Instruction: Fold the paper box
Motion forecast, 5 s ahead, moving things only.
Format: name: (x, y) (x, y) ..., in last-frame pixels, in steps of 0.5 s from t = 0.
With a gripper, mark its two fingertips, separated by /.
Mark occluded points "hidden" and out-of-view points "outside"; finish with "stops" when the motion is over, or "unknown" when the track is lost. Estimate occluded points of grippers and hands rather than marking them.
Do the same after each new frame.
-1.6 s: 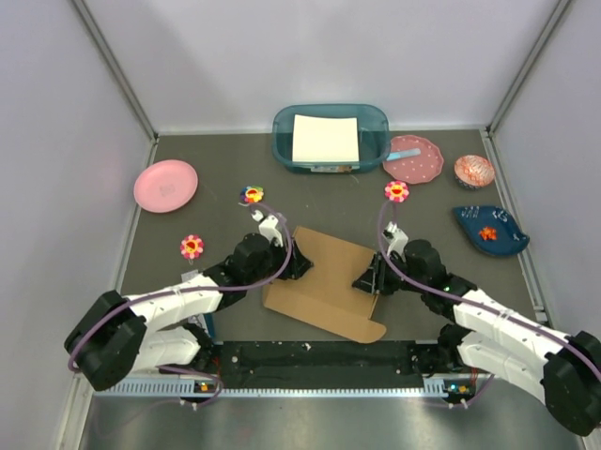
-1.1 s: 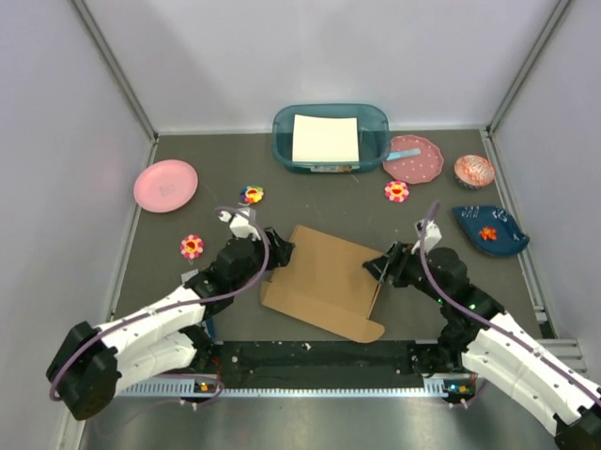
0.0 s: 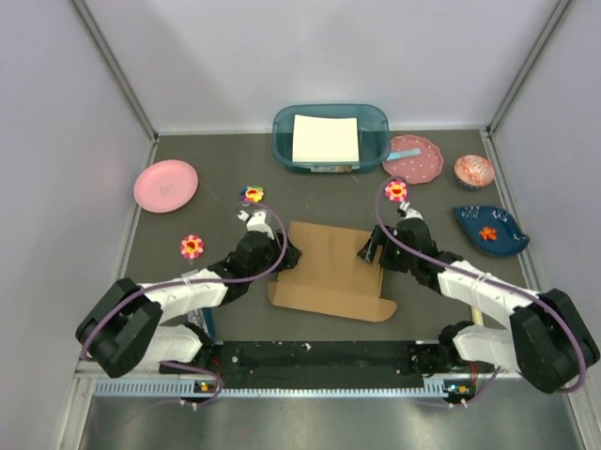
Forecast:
brown cardboard box: (331, 272) (331, 266) (331, 261) (332, 256) (332, 259) (332, 262) (332, 262) (332, 262) (331, 262) (332, 261) (333, 255)
robot's left gripper: (285, 255)/(301, 253) (277, 244)/(294, 239) (278, 244)/(293, 240) (271, 247)/(290, 241) (276, 260)/(289, 257) (263, 247)/(280, 242) (264, 254)/(266, 253) (277, 257)/(277, 257) (278, 264)/(278, 264) (280, 261)/(280, 261) (278, 255)/(278, 255)
robot's right gripper: (360, 253)/(382, 259) (358, 230)/(380, 237) (362, 244)/(379, 249) (364, 246)/(384, 253) (365, 264)/(384, 268) (375, 257)/(395, 261) (390, 271)/(390, 271) (384, 272)/(384, 272) (383, 270)/(383, 270) (384, 271)/(384, 271) (388, 255)/(388, 255)

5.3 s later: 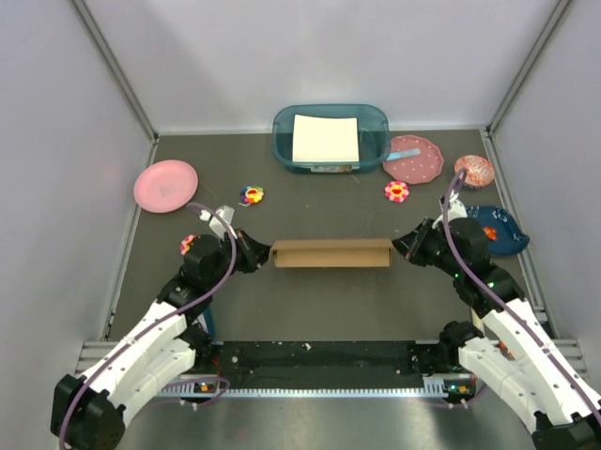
robot's left gripper: (277, 249)/(277, 249) (277, 246)/(277, 246) (272, 243)/(274, 242) (240, 241)/(251, 237) (215, 229)/(237, 222) (217, 228)/(240, 223) (224, 224)/(245, 222) (235, 225)/(254, 225) (253, 222)/(270, 227) (255, 225)/(271, 233) (262, 235)/(277, 242)
robot's right gripper: (390, 242)/(390, 242) (389, 250)/(389, 250) (391, 256)/(391, 256) (407, 239)/(418, 240) (400, 232)/(417, 229) (397, 234)/(409, 232) (400, 233)/(403, 232) (399, 238)/(399, 237) stops

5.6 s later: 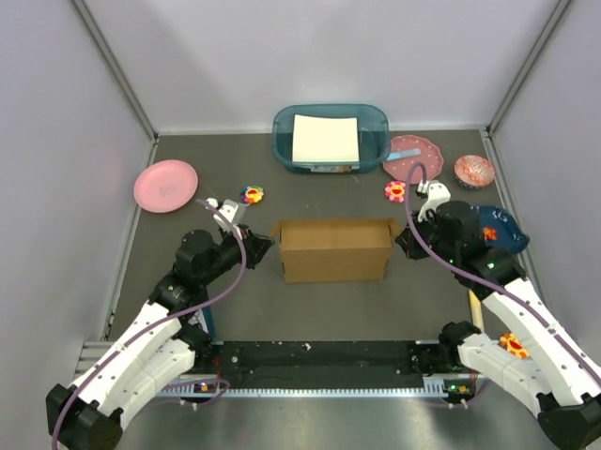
robot's left gripper: (271, 239)/(273, 240) (272, 237)/(272, 237) (269, 235)/(269, 235) (270, 236)/(270, 236) (268, 236)/(268, 236) (259, 223)/(269, 227) (261, 228)/(270, 232) (261, 234)/(267, 237) (267, 236)/(267, 236) (272, 234)/(272, 234) (272, 234)/(272, 234)
robot's right gripper: (397, 238)/(397, 238) (392, 239)/(392, 239) (387, 239)/(387, 239) stops

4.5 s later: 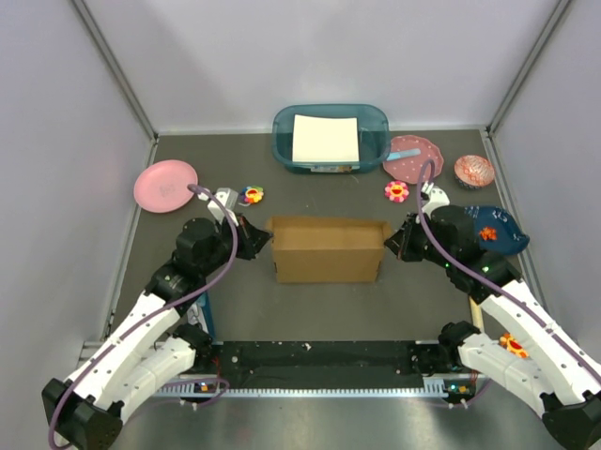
robot's right gripper: (386, 242)/(386, 242) (385, 242)/(385, 242) (385, 242)/(385, 242) (384, 242)/(384, 242) (384, 242)/(384, 242) (384, 243)/(384, 243) (382, 244)/(388, 244) (384, 232)/(396, 232) (387, 227)/(392, 227) (388, 227)/(388, 227) (385, 237)/(385, 237)

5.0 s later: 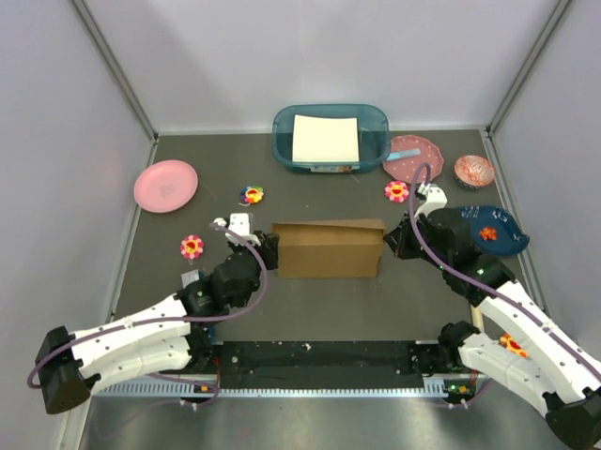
robot's left gripper: (271, 237)/(277, 237) (255, 241)/(270, 244) (256, 236)/(271, 238) (257, 228)/(270, 230) (267, 224)/(270, 224) (272, 225)/(272, 225) (273, 232)/(273, 232) stops
robot's right gripper: (385, 237)/(385, 237) (385, 236)/(385, 236) (384, 236)/(384, 236) (384, 237)/(384, 237) (384, 237)/(384, 237) (384, 237)/(384, 237) (384, 237)/(384, 237) (384, 234)/(391, 234) (384, 230)/(392, 230) (383, 224)/(391, 223) (386, 219)/(386, 219)

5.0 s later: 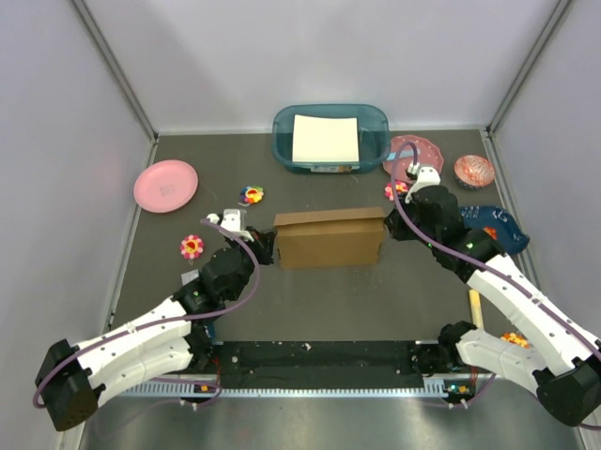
robot's right gripper: (386, 219)/(386, 219) (386, 223)/(386, 223) (386, 225)/(386, 225) (385, 225)/(385, 225) (385, 225)/(385, 225) (385, 225)/(385, 225) (385, 225)/(385, 225) (385, 226)/(385, 226) (385, 226)/(385, 226) (387, 228)/(387, 228) (386, 205)/(390, 205)

